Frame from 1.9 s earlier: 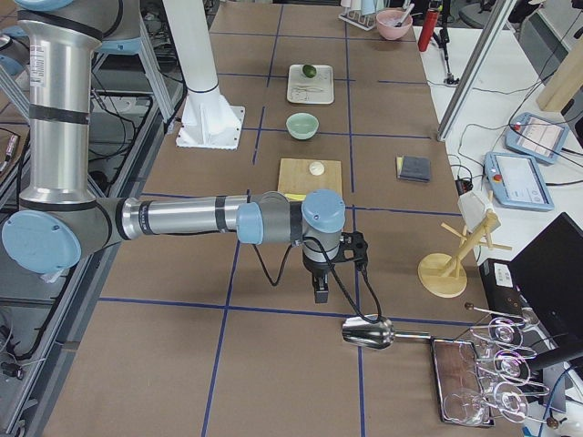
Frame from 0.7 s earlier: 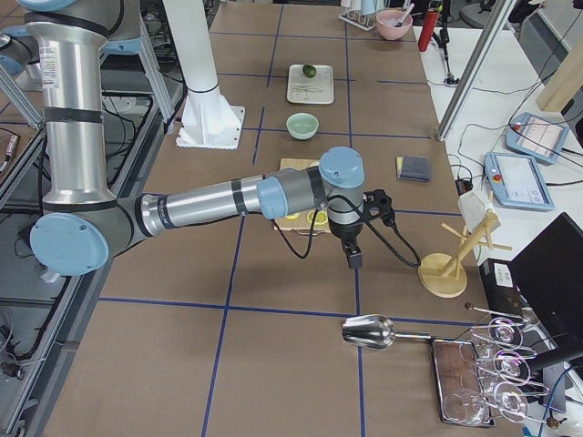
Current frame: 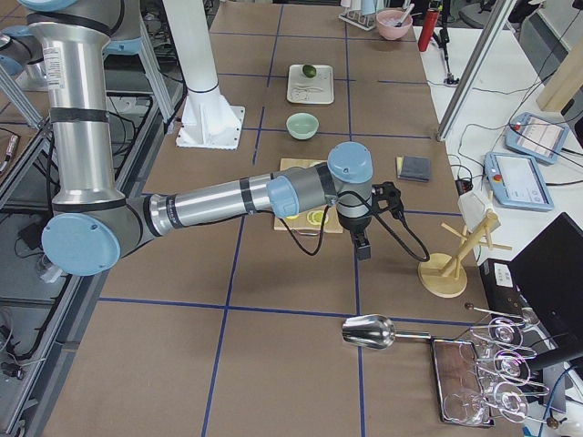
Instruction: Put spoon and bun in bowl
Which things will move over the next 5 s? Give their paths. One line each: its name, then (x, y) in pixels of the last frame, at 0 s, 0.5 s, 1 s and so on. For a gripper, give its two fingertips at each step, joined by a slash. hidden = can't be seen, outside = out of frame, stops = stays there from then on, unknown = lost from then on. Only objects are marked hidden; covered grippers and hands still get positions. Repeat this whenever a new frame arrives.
white spoon: (308, 88) (308, 88) (308, 88) (308, 88) (308, 88) (308, 88) (308, 88) (308, 87) (307, 91) (305, 104) (303, 116)
robot's left gripper: outside/(341, 0) (342, 20)/(335, 26) (333, 51)/(330, 59) (323, 78)/(322, 85) (318, 85)/(317, 92) (315, 88)/(314, 94) (314, 91)/(314, 94) (315, 89)/(315, 91) (317, 93)/(318, 95) (310, 112)/(313, 114) (308, 117)/(310, 119)

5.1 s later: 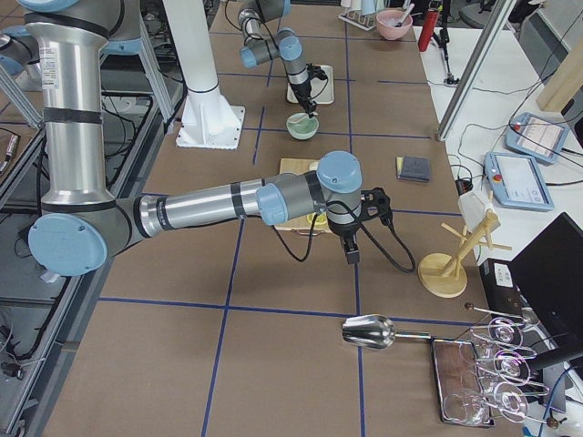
robot's left gripper: (308, 117)/(310, 119) (305, 113)/(312, 119) (316, 86)/(318, 96) (347, 37)/(342, 48) outside/(343, 6) outside outside stops
robot's right gripper: (343, 229)/(351, 258) (343, 229)/(351, 258) (344, 223)/(353, 252) (346, 199)/(357, 226) (346, 167)/(356, 191) (344, 147)/(353, 170) (327, 141)/(334, 159) (313, 148)/(319, 164) (312, 160)/(316, 173) (312, 159)/(316, 170) (313, 164)/(314, 167)

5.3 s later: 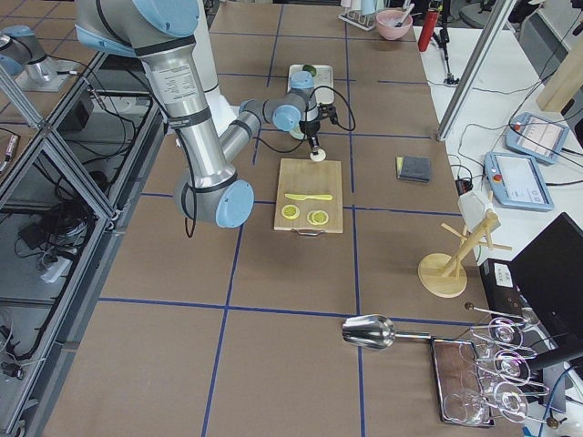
round white bun: (318, 155) (313, 147) (308, 138) (303, 130) hidden hidden hidden hidden (302, 130) stops
robot's right gripper: (315, 152)/(315, 154) (308, 122)/(309, 123) (302, 120)/(303, 123) (317, 115)/(321, 127) (353, 140)/(365, 155) (362, 198)/(378, 219) (334, 260)/(343, 290) (323, 269)/(328, 301) (325, 268)/(331, 299) stops

